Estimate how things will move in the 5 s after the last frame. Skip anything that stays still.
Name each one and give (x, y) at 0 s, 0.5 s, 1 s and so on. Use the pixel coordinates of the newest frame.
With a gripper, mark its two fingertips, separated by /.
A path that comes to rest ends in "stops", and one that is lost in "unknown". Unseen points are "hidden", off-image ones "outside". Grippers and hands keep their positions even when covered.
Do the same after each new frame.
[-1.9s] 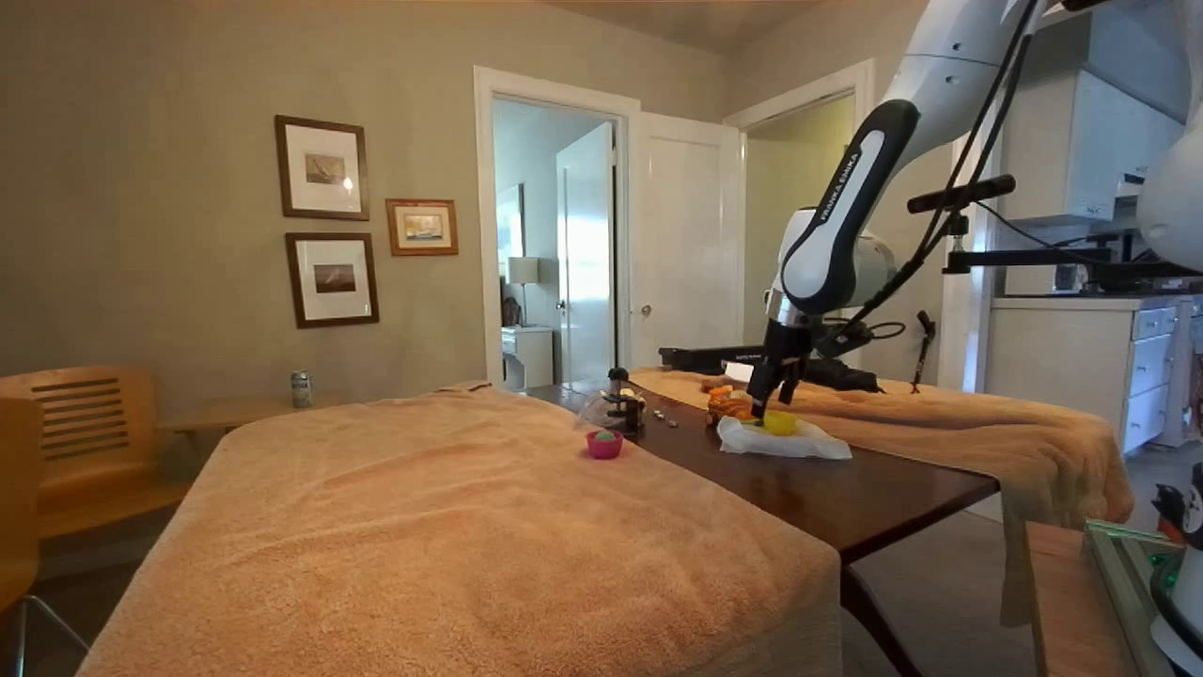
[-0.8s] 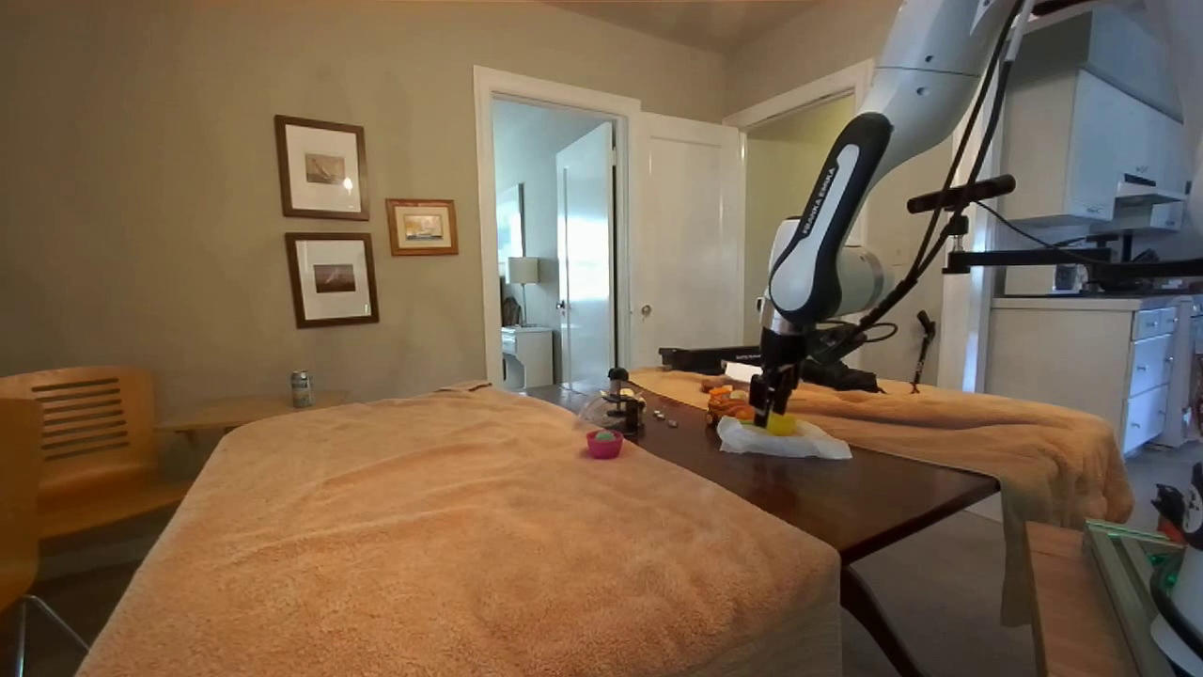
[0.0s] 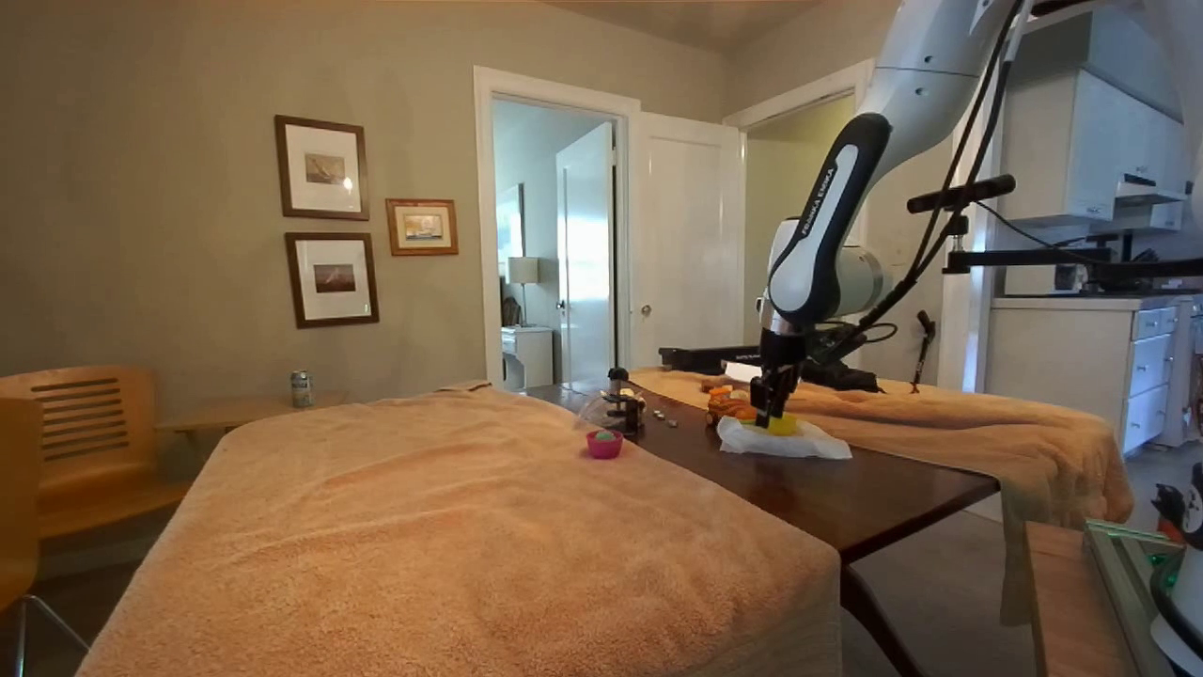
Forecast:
gripper: (775, 416)/(762, 425) (757, 427)/(754, 429) (741, 435)/(737, 437) (798, 385)/(785, 400) (802, 374)/(781, 396) (801, 380)/(780, 402) (796, 392)/(775, 411) (791, 397)/(770, 416) (788, 407)/(764, 424) (790, 411)/(767, 427) (786, 419)/(767, 431)

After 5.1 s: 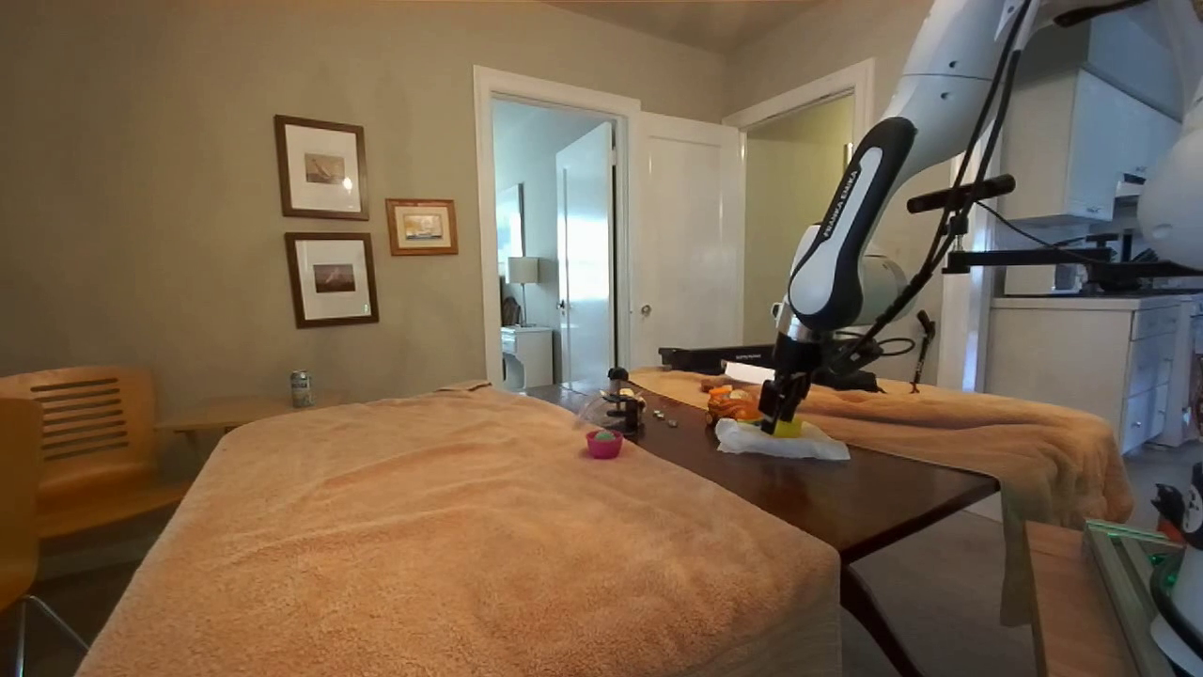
small yellow cup: (786, 425) (786, 425) (784, 427) (781, 427) (775, 428) (768, 429) (760, 430) (753, 430) (745, 432) (740, 433) (732, 433)
white paper towel: (780, 440) (780, 440) (780, 440) (777, 442) (768, 442) (759, 443) (752, 445) (745, 447) (740, 448) stops
gripper: (785, 421)/(768, 431) (783, 423)/(771, 430) (777, 425)/(768, 431) (775, 429)/(767, 435) (769, 427)/(762, 432) (756, 428)/(750, 433) (751, 427)/(741, 436) (742, 431)/(736, 438) (738, 431)/(734, 438) (735, 432)/(734, 434) (727, 439)/(727, 441)

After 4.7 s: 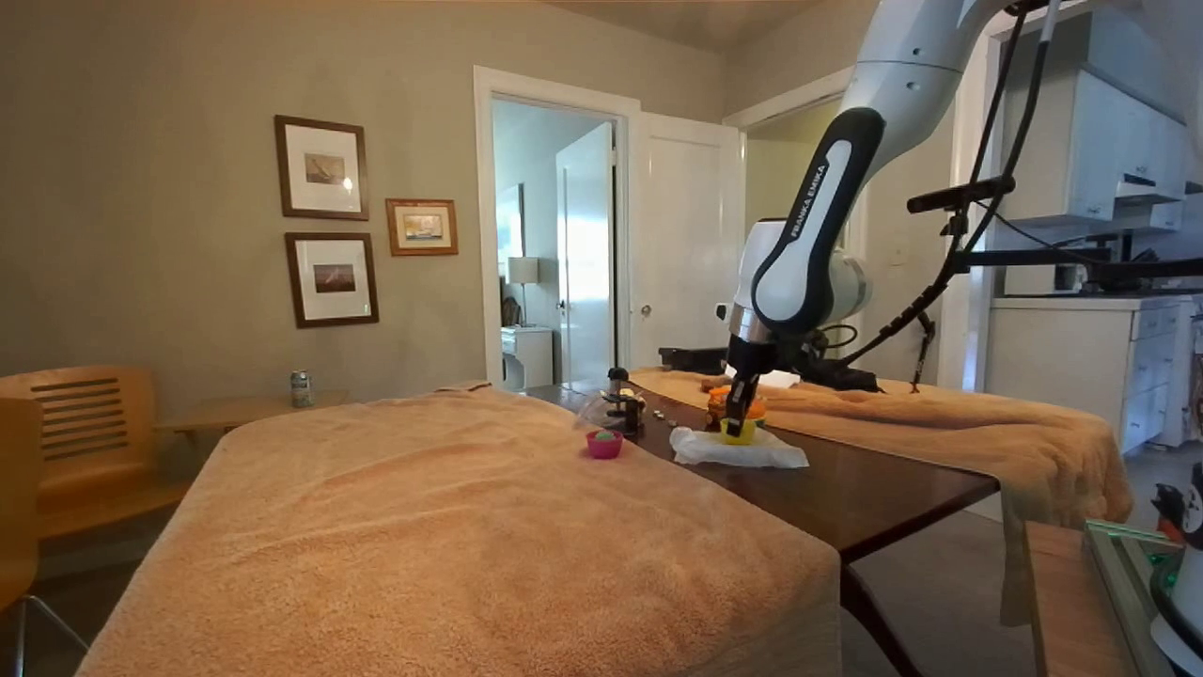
small yellow cup: (739, 433) (729, 433) (720, 435) (717, 456) (726, 462) (750, 448) (755, 437) (725, 446) (674, 463) (665, 474) (665, 474)
gripper: (734, 433)/(733, 434) (725, 447)/(725, 448) (721, 435)/(721, 437) (722, 472)/(723, 474) (724, 467)/(725, 469) (757, 452)/(758, 454) (765, 434)/(766, 436) (726, 449)/(727, 451) (667, 465)/(667, 468) (657, 467)/(655, 488) (657, 467)/(655, 487)

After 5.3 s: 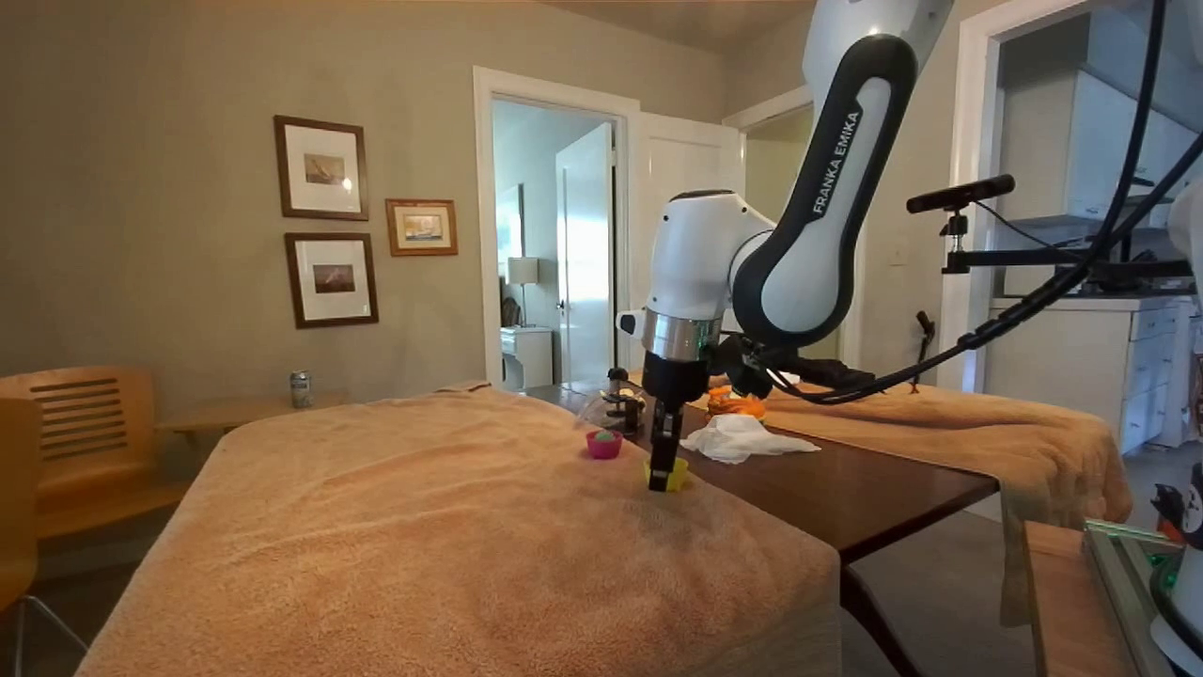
gripper: (657, 467)/(655, 487) (646, 451)/(641, 482) (639, 414)/(621, 440) (675, 435)/(652, 459) (666, 445)/(640, 470) (662, 454)/(633, 477) (664, 453)/(632, 476) (648, 446)/(616, 470) (663, 455)/(632, 480) (671, 453)/(644, 477) (652, 452)/(628, 477)

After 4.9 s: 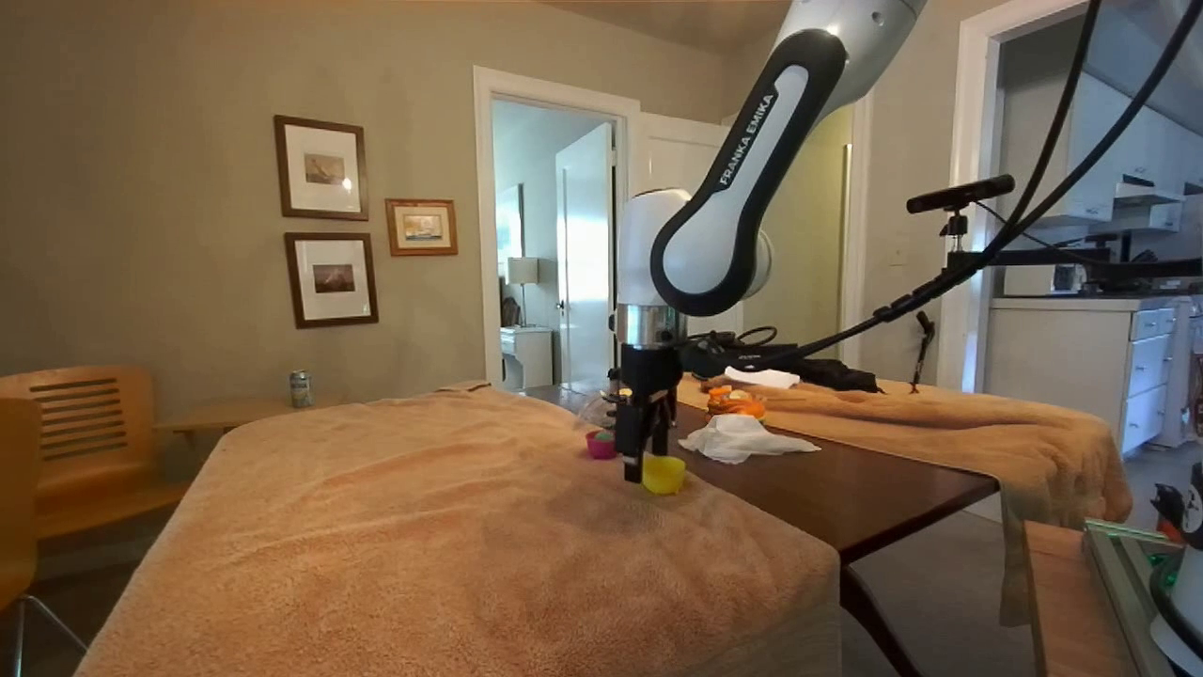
small yellow cup: (664, 474) (655, 476) (649, 479) (644, 483) (644, 486) (645, 490) (646, 494) (645, 500) stops
gripper: (659, 455)/(634, 479) (647, 451)/(623, 477) (645, 453)/(622, 480) (629, 456)/(607, 483) (621, 468)/(598, 497) (619, 476)/(598, 505) (616, 485)/(596, 516) (613, 497)/(593, 529) (600, 501)/(579, 534) (593, 488)/(572, 520) (623, 465)/(608, 499)

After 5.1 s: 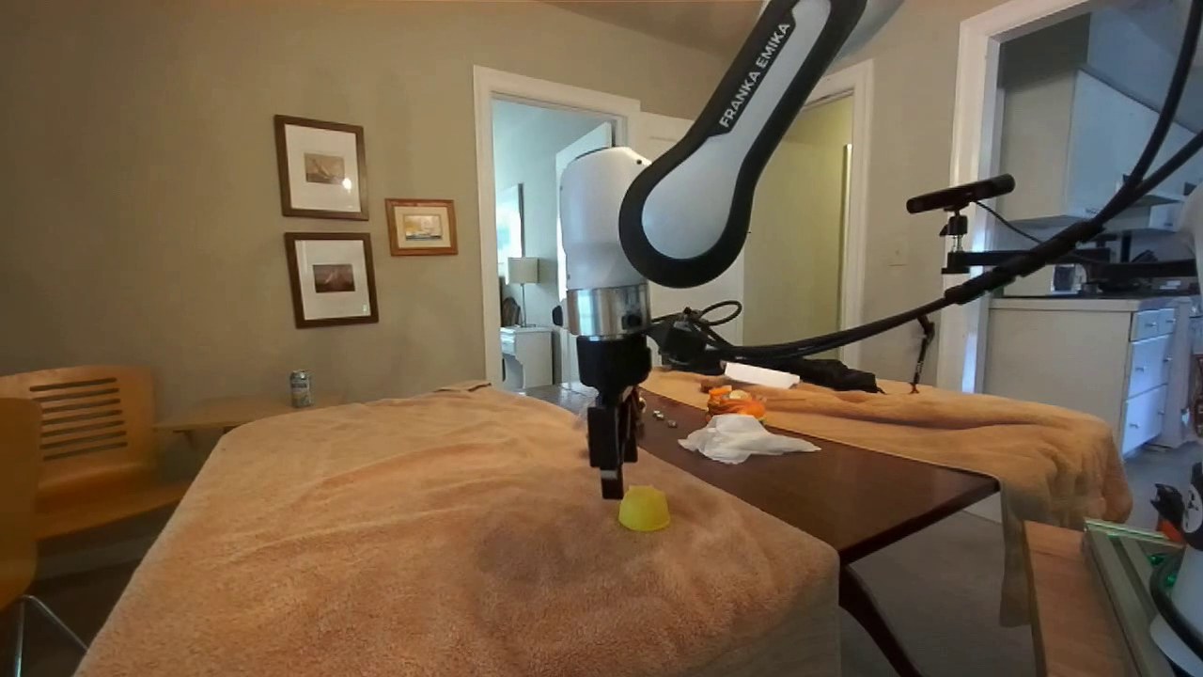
small yellow cup: (643, 508) (643, 508) (644, 504) (646, 500) (664, 482) (727, 429) (735, 437) (738, 451) (739, 459) (748, 467) (753, 468)
gripper: (627, 462)/(612, 496) (635, 465)/(618, 500) (642, 484)/(623, 519) (644, 501)/(632, 524) (648, 471)/(632, 489) (727, 421)/(705, 429) (769, 422)/(744, 429) (750, 441)/(723, 445) (742, 456)/(711, 458) (760, 466)/(729, 467) (764, 466)/(734, 469)

